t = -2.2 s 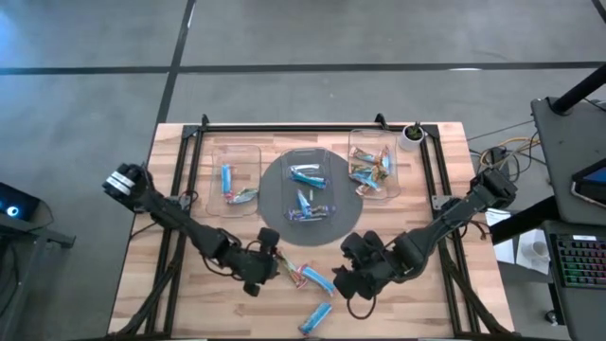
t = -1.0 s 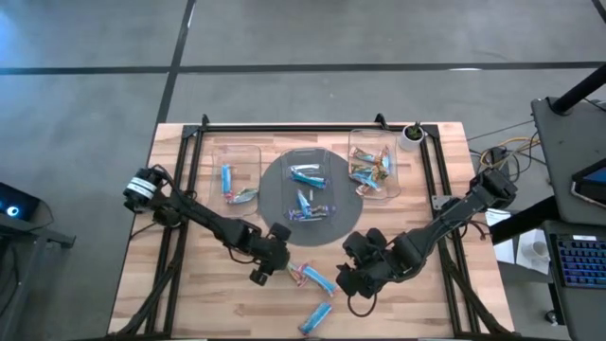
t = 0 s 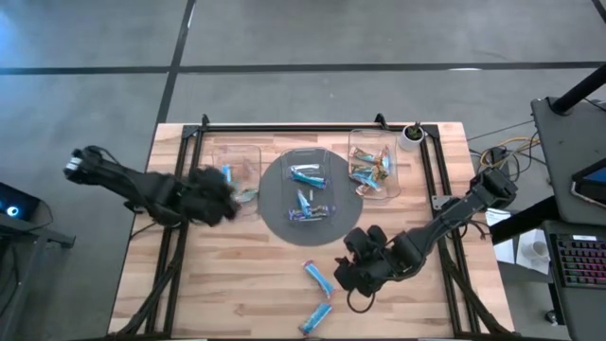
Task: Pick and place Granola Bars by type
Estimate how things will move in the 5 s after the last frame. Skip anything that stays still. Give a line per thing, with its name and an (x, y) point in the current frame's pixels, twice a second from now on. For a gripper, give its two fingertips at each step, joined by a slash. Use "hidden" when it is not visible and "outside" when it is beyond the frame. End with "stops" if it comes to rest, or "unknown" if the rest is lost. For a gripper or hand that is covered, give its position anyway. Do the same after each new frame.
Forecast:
blue granola bar: (318, 278) (318, 278) (318, 278) (318, 278) (318, 278) (312, 272) (297, 258) (282, 244) stops
robot's left gripper: (232, 187)/(236, 190) (215, 182)/(219, 184) (224, 187)/(231, 191) (236, 186)/(240, 193) (236, 205)/(240, 212) (239, 210)/(243, 218) (239, 222)/(243, 228) (253, 229)/(256, 232) (264, 231)/(267, 232) (271, 236)/(273, 236) (275, 242)/(278, 243)
robot's right gripper: (337, 258)/(346, 248) (334, 256)/(343, 245) (333, 264)/(342, 254) (326, 284)/(333, 273) (321, 289)/(330, 280) (319, 283)/(322, 280) (292, 261)/(293, 259) (287, 253)/(288, 251) stops

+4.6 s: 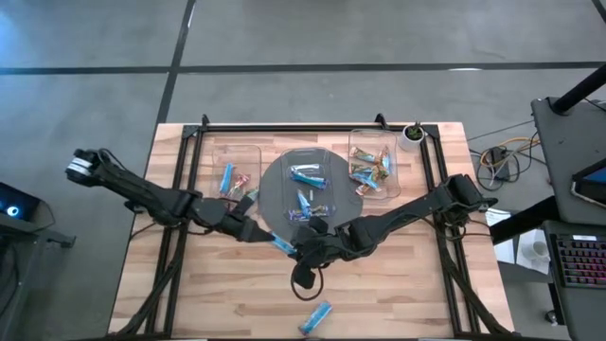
blue granola bar: (282, 244) (282, 246) (282, 248) (281, 246) (280, 245) (264, 226) (243, 203) (223, 180) hidden (223, 192) (223, 193)
robot's left gripper: (272, 237)/(275, 238) (275, 243)/(278, 244) (275, 247)/(277, 249) (275, 244)/(277, 246) (275, 243)/(278, 246) (275, 246)/(276, 247) (260, 230)/(262, 232) (217, 176)/(221, 177) (222, 181)/(230, 186) (246, 206)/(250, 215) (247, 225)/(250, 234)
robot's right gripper: (290, 253)/(290, 251) (290, 253)/(290, 251) (290, 252)/(290, 250) (289, 252)/(290, 250) (290, 250)/(291, 248) (288, 252)/(289, 249) (286, 256)/(290, 245) (285, 251)/(289, 240) (289, 260)/(293, 249) (327, 299)/(323, 287) (329, 320)/(323, 307)

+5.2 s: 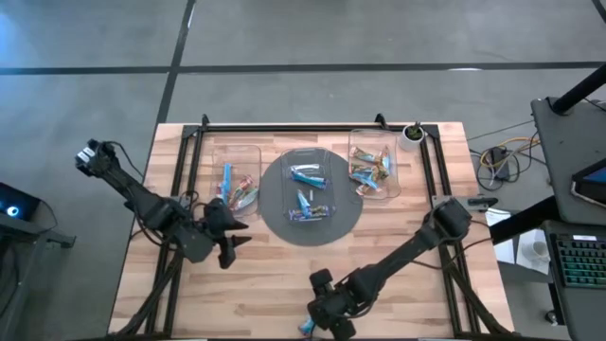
blue granola bar: (315, 318) (309, 306) (302, 294) (293, 279) (278, 252) (278, 250) (277, 245) (277, 243) (277, 243) (277, 243) (269, 235)
robot's left gripper: (248, 227)/(251, 236) (250, 228)/(253, 238) (250, 229)/(253, 238) (248, 231)/(253, 237) (253, 238)/(256, 239) (257, 244)/(259, 243) (262, 243)/(264, 242) (268, 242)/(271, 242) (270, 241)/(271, 241) (269, 242)/(270, 242) (268, 235)/(269, 236)
robot's right gripper: (324, 321)/(317, 303) (325, 324)/(317, 303) (320, 315)/(318, 305) (298, 282)/(298, 277) (286, 258)/(287, 254) (284, 255)/(285, 251) (283, 251)/(284, 247) (283, 249)/(284, 246) (283, 251)/(284, 248) (283, 251)/(284, 247) (292, 254)/(298, 241)

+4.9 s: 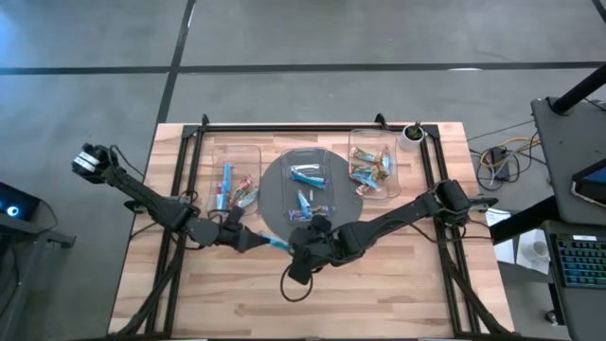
blue granola bar: (276, 242) (243, 208) (223, 189) hidden (223, 193) (223, 196) (223, 199) hidden hidden hidden (227, 204)
robot's left gripper: (268, 239)/(269, 240) (235, 183)/(238, 185) (221, 182)/(224, 185) (219, 181)/(227, 187) (229, 171)/(237, 178) (248, 187)/(254, 196) (270, 222)/(272, 231) (260, 219)/(262, 228) (261, 201)/(263, 209) (263, 181)/(266, 188) (263, 177)/(267, 183)
robot's right gripper: (291, 253)/(297, 241) (295, 250)/(302, 237) (295, 247)/(302, 235) (295, 247)/(302, 235) (295, 246)/(302, 233) (296, 240)/(303, 227) (283, 255)/(287, 242) (312, 238)/(314, 228) (354, 216)/(352, 207) (349, 196)/(349, 187) (357, 181)/(357, 173)

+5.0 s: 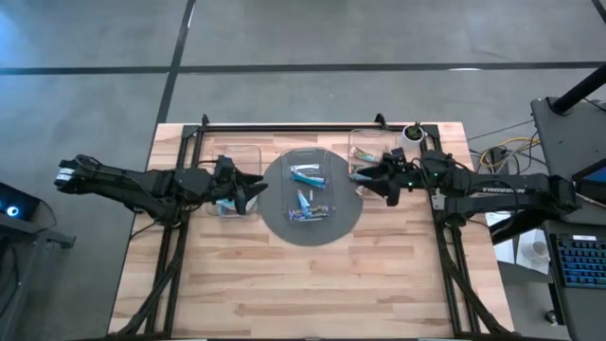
robot's left gripper: (263, 177)/(267, 183) (263, 178)/(267, 184) (263, 178)/(267, 184) (264, 179)/(268, 186) (263, 179)/(267, 186) (253, 190)/(258, 196) (245, 192)/(249, 199) (232, 170)/(234, 175) (233, 171)/(235, 176) (237, 181)/(239, 191) (240, 196)/(240, 206)
robot's right gripper: (357, 181)/(357, 173) (366, 195)/(365, 187) (381, 197)/(378, 189) (385, 198)/(381, 190) (383, 200)/(380, 192) (380, 204)/(378, 196) stops

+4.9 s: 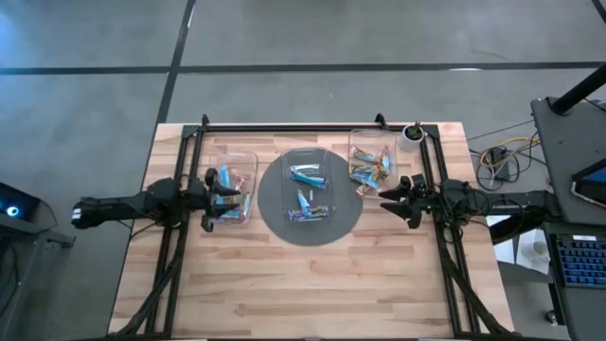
robot's right gripper: (379, 205)/(378, 196) (379, 205)/(378, 196) (379, 205)/(378, 196) (379, 205)/(378, 196) (382, 204)/(380, 195) (385, 204)/(384, 189) (388, 215)/(385, 201) stops

